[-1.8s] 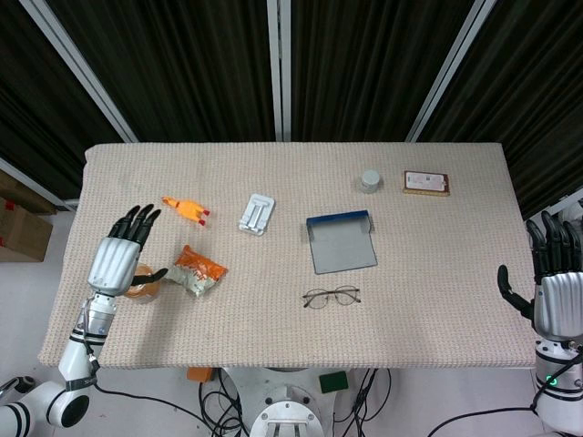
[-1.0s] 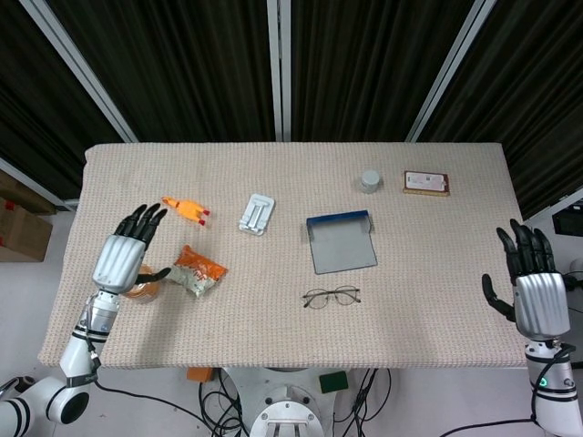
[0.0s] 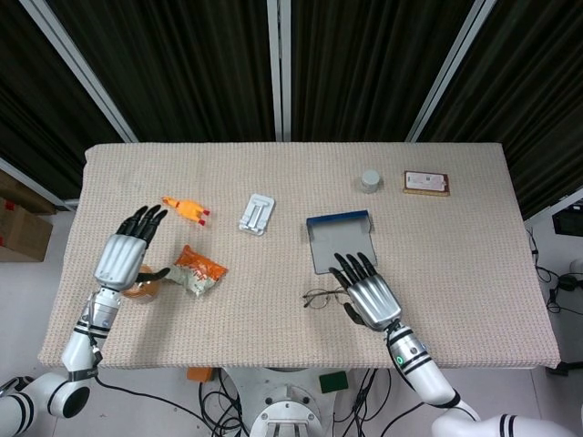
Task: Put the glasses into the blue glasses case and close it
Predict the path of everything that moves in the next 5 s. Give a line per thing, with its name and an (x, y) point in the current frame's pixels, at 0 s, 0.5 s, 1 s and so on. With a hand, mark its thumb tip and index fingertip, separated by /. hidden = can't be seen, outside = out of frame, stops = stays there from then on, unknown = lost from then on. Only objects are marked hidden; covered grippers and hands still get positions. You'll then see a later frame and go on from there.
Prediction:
thin-framed glasses: (332, 297) (332, 297) (332, 297) (332, 297) (332, 297) (331, 295) (333, 279) (334, 254) (333, 243) (335, 240) (337, 236)
left robot hand: (169, 269)/(167, 210) (166, 269)/(164, 210) (162, 269)/(162, 211) (160, 269)/(160, 212) (161, 269)/(161, 212) (161, 271)/(161, 213) (157, 270)/(157, 213) stops
right robot hand: (346, 304)/(330, 269) (337, 303)/(325, 279) (333, 301)/(325, 280) (329, 298)/(325, 283) (331, 296)/(327, 283) (330, 293)/(327, 282) (332, 276)/(329, 266) (331, 252)/(328, 242) (331, 241)/(327, 230) (333, 238)/(330, 227) (337, 235)/(334, 223)

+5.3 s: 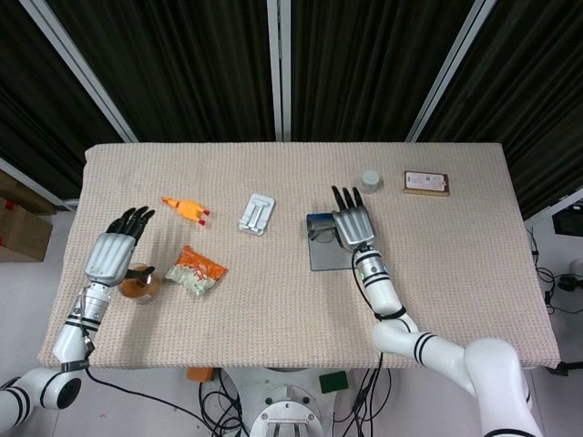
right robot hand: (337, 231)/(334, 219) (341, 233)/(338, 220) (343, 234)/(338, 214) (346, 242)/(334, 201) (338, 246)/(327, 207) (345, 249)/(332, 230) (349, 249)/(339, 233) (348, 247)/(338, 229) (345, 244)/(334, 224) (344, 245)/(333, 226) (342, 250)/(331, 231)

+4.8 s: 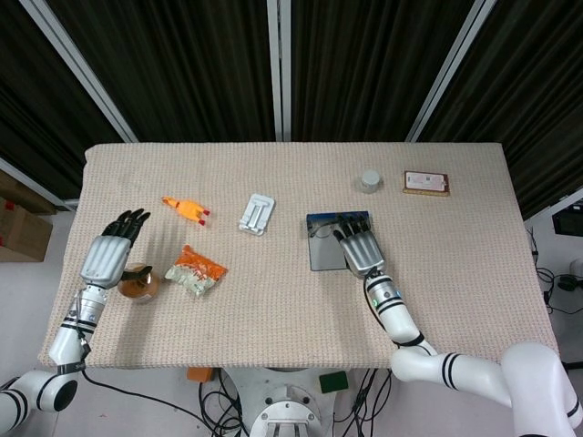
thin-framed glasses: (336, 228) (335, 227) (334, 227) (334, 227) (334, 226) (333, 224) (332, 226) (326, 242) (335, 254) hidden hidden
blue glasses case: (340, 240) (338, 240) (337, 239) (337, 239) (337, 238) (335, 232) (334, 229) (326, 240) (335, 252) (331, 248) (326, 245)
right robot hand: (345, 249)/(334, 231) (338, 251)/(327, 231) (336, 254)/(324, 230) (343, 265)/(331, 234) (345, 269)/(332, 238) (342, 257)/(331, 237) (340, 249)/(333, 236) (341, 246)/(339, 235) (350, 255)/(347, 246) (343, 251)/(338, 235) (332, 246)/(321, 217)

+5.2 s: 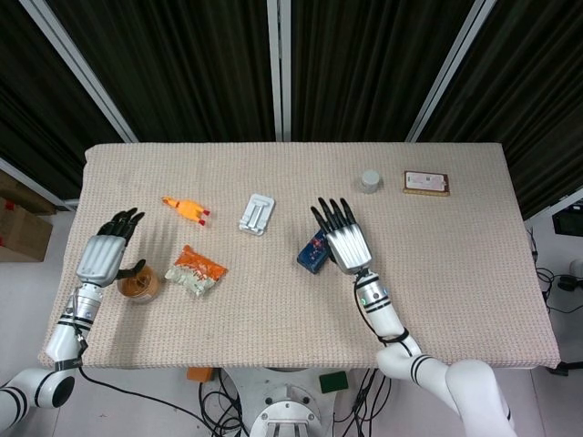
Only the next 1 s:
left robot hand: (144, 260)/(143, 213) (143, 263)/(142, 212) (133, 274)/(128, 218)
right robot hand: (326, 244)/(312, 208) (334, 238)/(323, 199) (413, 253)/(411, 211)

